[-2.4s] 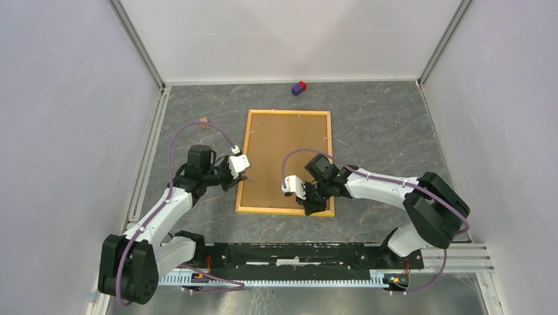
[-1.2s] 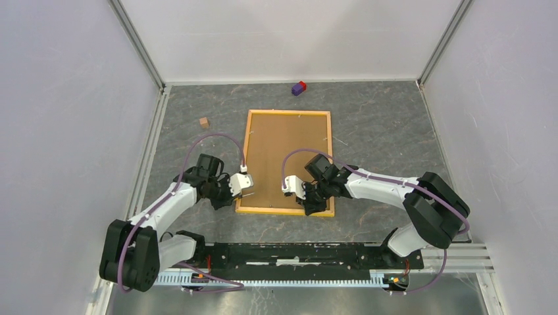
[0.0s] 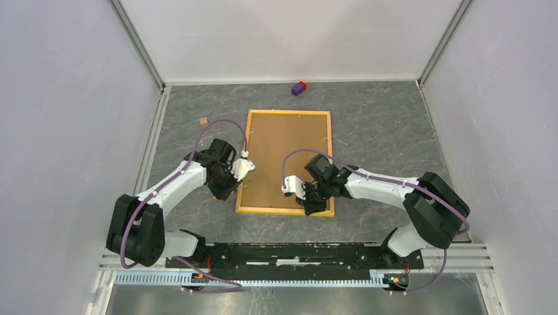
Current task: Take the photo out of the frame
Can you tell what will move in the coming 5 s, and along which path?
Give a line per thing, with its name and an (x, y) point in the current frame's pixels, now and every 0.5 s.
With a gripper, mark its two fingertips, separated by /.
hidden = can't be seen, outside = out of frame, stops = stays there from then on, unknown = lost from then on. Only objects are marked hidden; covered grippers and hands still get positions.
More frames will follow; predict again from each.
orange-handled screwdriver: (228, 191) (232, 191) (231, 190) (233, 189) (243, 182) (256, 184) (265, 190) (268, 177) (269, 170) (269, 171) hidden
robot's left gripper: (224, 195)/(226, 198) (227, 195)/(229, 198) (225, 193)/(227, 196) (228, 193)/(230, 196) (236, 190)/(238, 192) (254, 187)/(256, 190) (263, 197)/(264, 199) (261, 192)/(265, 197) (258, 172)/(266, 177) (266, 172)/(267, 172) (248, 144)/(250, 145)
robot's right gripper: (305, 211)/(305, 211) (305, 211)/(305, 211) (305, 211)/(305, 210) (305, 211)/(305, 210) (305, 212)/(305, 210) (296, 193)/(294, 171) (283, 195)/(279, 178) (279, 184)/(279, 184) (278, 173)/(278, 173) (275, 174)/(275, 174) (285, 182)/(287, 165)

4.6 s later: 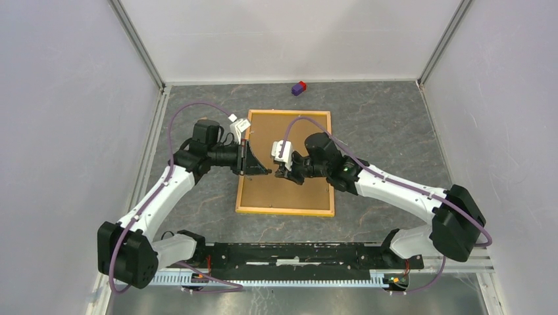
robot's left gripper: (265, 170)/(267, 171) (244, 139)/(247, 140) (244, 122)/(246, 123) (248, 121)/(250, 123) (246, 121)/(248, 123) (248, 124)/(250, 127) (249, 127)/(251, 129) (250, 129)/(253, 131) (251, 129)/(253, 131) (250, 129)/(253, 131) (257, 135)/(260, 136)
robot's right gripper: (275, 174)/(275, 173) (289, 189)/(291, 170) (295, 206)/(295, 188) (296, 208)/(295, 194) (295, 209)/(294, 196) stops

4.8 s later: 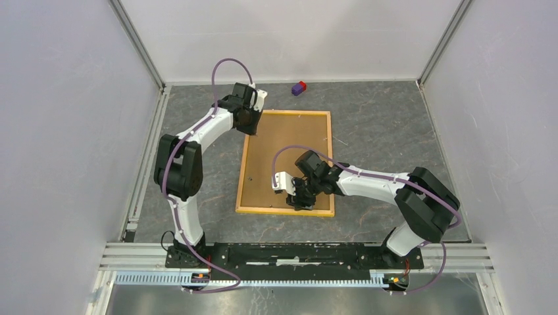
wooden picture frame: (287, 162) (287, 162) (287, 162) (287, 162) (287, 162) (287, 162) (287, 162) (287, 162) (287, 162) (287, 161) (300, 159)
robot's left gripper: (253, 133)/(256, 134) (257, 137)/(259, 138) (246, 137)/(249, 137) (247, 133)/(250, 133) (248, 132)/(251, 133) (250, 132)/(253, 132) (260, 120)/(263, 122) (278, 119)/(280, 120) (284, 116)/(287, 117) (276, 117)/(278, 118) (256, 122)/(259, 123)
robot's right gripper: (294, 209)/(294, 198) (294, 209)/(294, 198) (294, 209)/(294, 198) (294, 209)/(293, 198) (294, 209)/(293, 198) (293, 210)/(292, 198) (306, 181)/(309, 167) (323, 153)/(332, 144) (323, 152)/(335, 145) (326, 155)/(331, 152) (336, 142)/(340, 139)

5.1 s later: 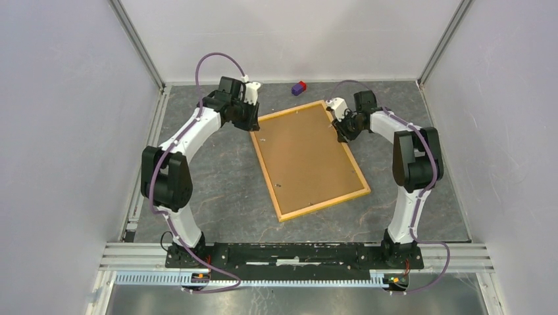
wooden picture frame: (306, 157) (305, 155) (302, 170) (305, 167) (295, 170) (294, 171) (294, 171) (294, 171) (294, 169) (294, 164) (294, 164)
robot's left gripper: (256, 128)/(258, 129) (249, 130)/(252, 131) (245, 128)/(248, 129) (245, 137)/(247, 138) (239, 142)/(242, 143) (230, 153)/(232, 154) (233, 154)/(236, 156) (234, 154)/(237, 155) (236, 149)/(239, 151) stops
robot's right gripper: (339, 139)/(343, 135) (336, 128)/(338, 126) (324, 137)/(325, 134) (319, 130)/(320, 128) (299, 135)/(299, 129) (326, 137)/(335, 128) (341, 162)/(352, 158) (347, 165)/(361, 163) (346, 167)/(358, 165) (346, 164)/(359, 162) (346, 162)/(351, 162)

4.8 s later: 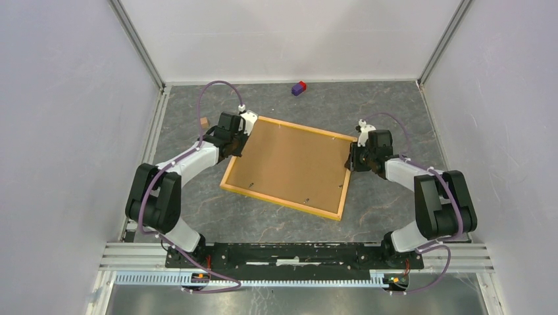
wooden picture frame: (294, 164) (293, 162) (293, 162) (292, 163) (295, 163) (296, 163) (296, 163) (299, 158) (299, 156) (294, 160) (306, 159)
robot's left gripper: (237, 146)/(240, 147) (238, 139)/(241, 141) (249, 136)/(251, 139) (254, 142)/(256, 144) (242, 143)/(244, 145) (239, 146)/(241, 148) (244, 149)/(246, 151) (242, 148)/(245, 150) (244, 139)/(247, 141) (245, 139)/(248, 141) (242, 146)/(245, 147)
robot's right gripper: (347, 165)/(353, 164) (346, 161)/(351, 161) (345, 162)/(350, 161) (346, 159)/(351, 158) (349, 151)/(354, 149) (348, 151)/(353, 150) (348, 151)/(353, 150) (348, 138)/(352, 136) (345, 135)/(352, 131) (336, 130)/(339, 127) (333, 114)/(335, 108)

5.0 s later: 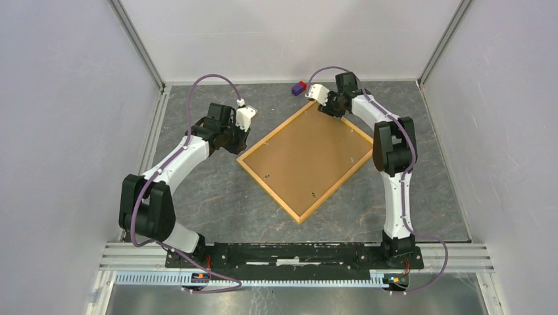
wooden picture frame: (308, 158) (308, 158) (308, 160) (309, 166) (310, 171) (309, 171) (305, 165) stops
robot's left gripper: (242, 146)/(245, 148) (241, 143)/(244, 144) (240, 143)/(243, 145) (240, 144)/(243, 146) (240, 146)/(243, 147) (252, 164)/(254, 166) (256, 173)/(258, 176) (257, 174)/(259, 177) (260, 173)/(262, 177) (261, 175)/(262, 178) (260, 181)/(261, 185)
robot's right gripper: (332, 114)/(335, 106) (346, 119)/(368, 109) (343, 161)/(363, 163) (343, 167)/(356, 170) (357, 161)/(357, 161) (350, 150)/(350, 150) (339, 150)/(352, 149) (340, 172)/(353, 170) (342, 172)/(352, 171) stops

